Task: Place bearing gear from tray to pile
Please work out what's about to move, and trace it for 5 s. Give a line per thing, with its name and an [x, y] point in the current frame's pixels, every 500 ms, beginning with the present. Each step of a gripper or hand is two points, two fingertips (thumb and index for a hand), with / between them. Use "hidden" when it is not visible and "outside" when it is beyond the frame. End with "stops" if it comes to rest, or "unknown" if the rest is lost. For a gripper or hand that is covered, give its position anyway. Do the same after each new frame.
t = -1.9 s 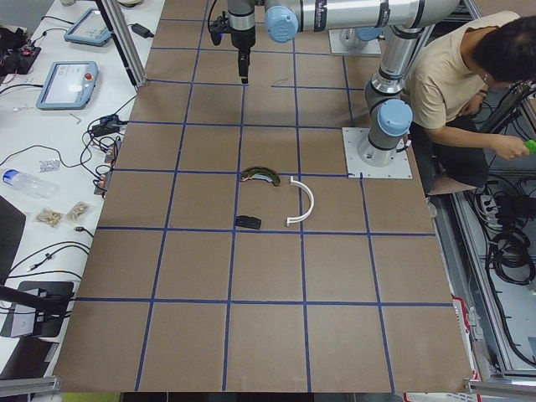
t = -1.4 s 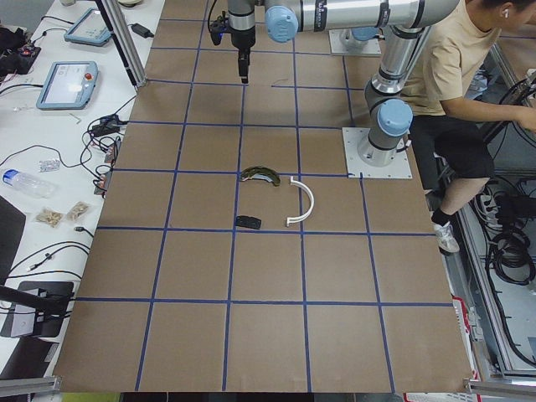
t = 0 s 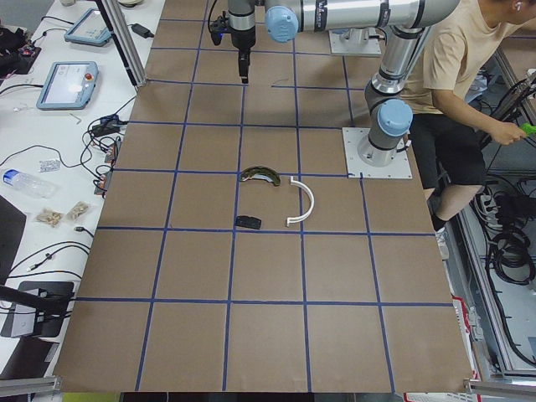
hand on the left: [522, 130]/[525, 137] [520, 126]/[523, 133] [517, 123]/[522, 131] [516, 123]/[520, 130] [513, 122]/[517, 129] [510, 121]/[512, 128] [509, 121]/[512, 128] outside outside outside outside

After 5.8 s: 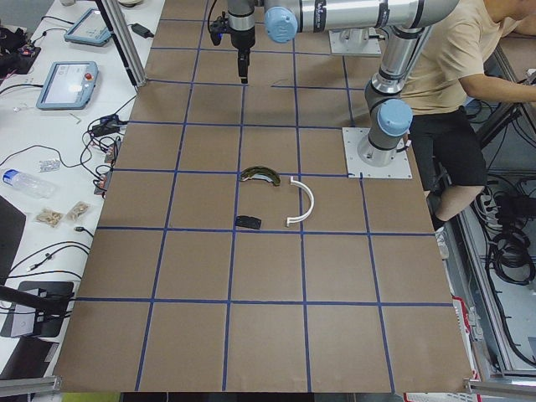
robot's right gripper: outside outside outside outside outside outside outside outside [229, 20]/[230, 17] [239, 69]/[239, 66] [253, 98]/[252, 95]

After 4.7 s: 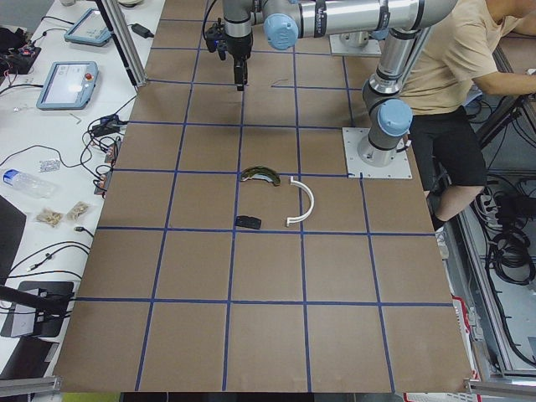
small black bearing gear: hidden hidden [254, 103] [254, 103] [254, 103] [254, 103] [254, 103] [254, 103] [254, 103] [245, 109] [234, 116]
hand on the left: outside outside outside outside [534, 104]/[534, 115] [533, 107]/[534, 118] [532, 113]/[533, 123] [531, 118]/[532, 127] [528, 116]/[527, 125] [530, 112]/[530, 122] [533, 108]/[533, 118]
robot's left gripper: [241, 92]/[242, 75] [239, 94]/[241, 77] [239, 96]/[239, 79] [242, 93]/[242, 77] [244, 97]/[245, 83] [251, 103]/[251, 91] [256, 109]/[256, 97] [256, 110]/[256, 100] [256, 109]/[256, 101] [253, 106]/[253, 103] [237, 110]/[237, 106]
robot's right gripper: [247, 90]/[246, 86] [249, 97]/[247, 90] [231, 45]/[232, 34] outside outside outside outside outside outside outside outside

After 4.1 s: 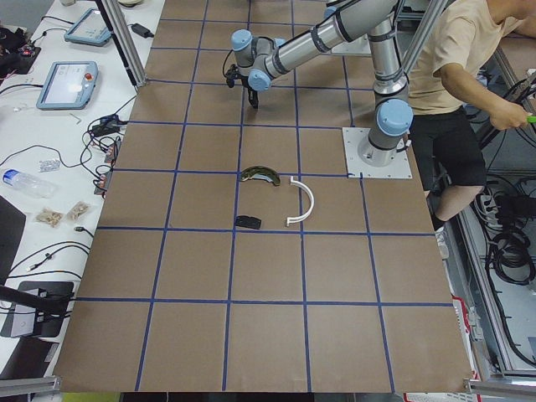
small black bearing gear: [254, 103] [243, 110] [233, 117] [234, 139] [243, 173] [249, 186] [254, 189] stops
small black bearing gear: hidden hidden hidden hidden [242, 46] [247, 61] [254, 83] [258, 94] [258, 94] hidden hidden
robot's left gripper: [256, 109]/[256, 101] [252, 105]/[252, 102] [235, 112]/[235, 108] [231, 145]/[232, 140] [245, 181]/[246, 175] [256, 189]/[256, 184] [258, 192]/[258, 187] [259, 192]/[260, 186] [250, 191]/[251, 172] [228, 132]/[228, 114] [234, 96]/[234, 81]
robot's right gripper: outside outside outside outside [239, 30]/[239, 27] [253, 81]/[254, 78] [256, 89]/[256, 82] [234, 39]/[235, 27] outside outside outside

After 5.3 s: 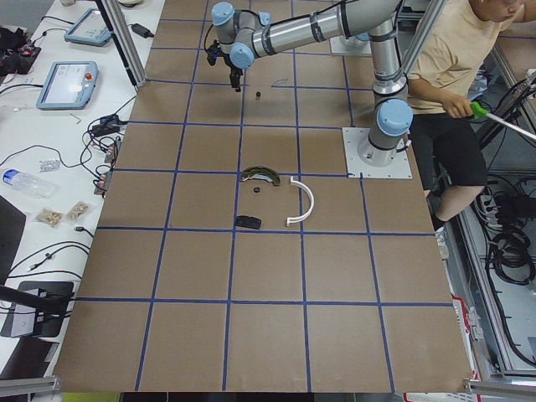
small black bearing gear: [258, 94] [258, 94] [258, 94] [255, 93] [252, 91] [245, 102] [233, 130] [228, 157] [242, 177] [255, 196] [256, 196]
hand on the left: [471, 105]/[471, 114] [453, 139]/[451, 149] [436, 173]/[431, 183] outside outside outside outside outside outside [444, 184]/[439, 194] [440, 176]/[435, 185]
hand on the right: outside outside [440, 147]/[441, 152] [434, 156]/[434, 161] [426, 167]/[427, 173] [442, 178]/[442, 186] [491, 190]/[493, 200] [521, 192]/[525, 203] [490, 159]/[494, 170] [462, 128]/[465, 139] [464, 129]/[467, 141]
robot's left gripper: [239, 92]/[241, 77] [248, 97]/[251, 83] [254, 100]/[256, 89] [258, 101]/[259, 93] [258, 98]/[258, 95] [246, 94]/[247, 92] [228, 115]/[228, 112] [234, 166]/[234, 163] [254, 193]/[254, 189] [260, 195]/[260, 191] [260, 196]/[260, 193]

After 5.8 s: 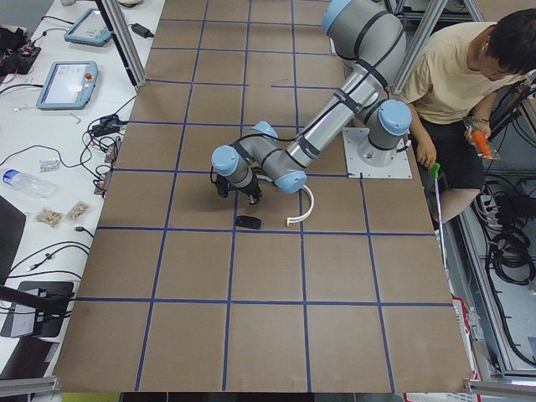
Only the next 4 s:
hand on the left: [434, 161]/[429, 169] [453, 136]/[450, 145] [472, 111]/[471, 121] [482, 98]/[482, 108] [471, 112]/[469, 121] [460, 127]/[457, 134] [458, 130]/[454, 137] [457, 131]/[453, 140] [456, 132]/[452, 143]
hand on the right: [469, 131]/[472, 143] [469, 131]/[472, 142] [470, 131]/[472, 141] [471, 131]/[473, 142] [477, 133]/[479, 145] [482, 135]/[484, 149] [482, 136]/[483, 149] [480, 136]/[480, 149] [478, 136]/[478, 149]
robot's left gripper: [260, 196]/[259, 193] [260, 198]/[259, 191] [256, 194]/[255, 187] [241, 180]/[242, 165] [221, 133]/[224, 112] [226, 91]/[232, 73] [240, 78]/[247, 61] [255, 76]/[261, 60] [261, 79]/[265, 62]

